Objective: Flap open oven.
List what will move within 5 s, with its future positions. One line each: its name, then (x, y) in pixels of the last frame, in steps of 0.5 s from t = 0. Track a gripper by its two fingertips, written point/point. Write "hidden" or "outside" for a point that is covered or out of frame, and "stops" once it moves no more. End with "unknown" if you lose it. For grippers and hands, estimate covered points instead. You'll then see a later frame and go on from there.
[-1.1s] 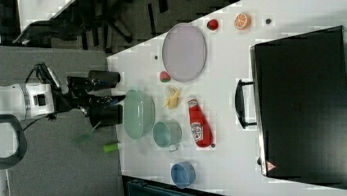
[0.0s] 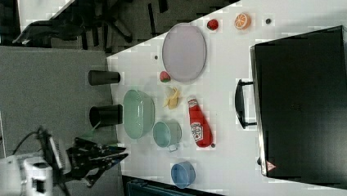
oven door with black handle: (250, 103) (250, 103) (250, 103) (250, 103) (250, 103) (249, 103) (247, 103) (243, 102) stops
robot gripper: (128, 155)/(126, 148) (160, 134)/(157, 129) (200, 123)/(197, 120) (242, 116)/(240, 115) (254, 115)/(252, 114) (255, 113)/(253, 112) (250, 109)/(248, 108) (237, 105)/(235, 104) (235, 106)/(233, 104) (234, 106)/(232, 105) (187, 109)/(186, 105)

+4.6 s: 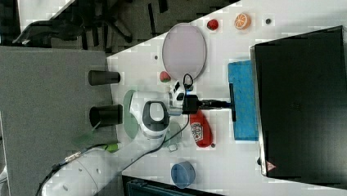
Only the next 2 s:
robot gripper: (233, 106)/(232, 105) (169, 110)/(169, 105) (110, 113)/(111, 105) (113, 114)/(114, 105) (115, 114)/(116, 106)

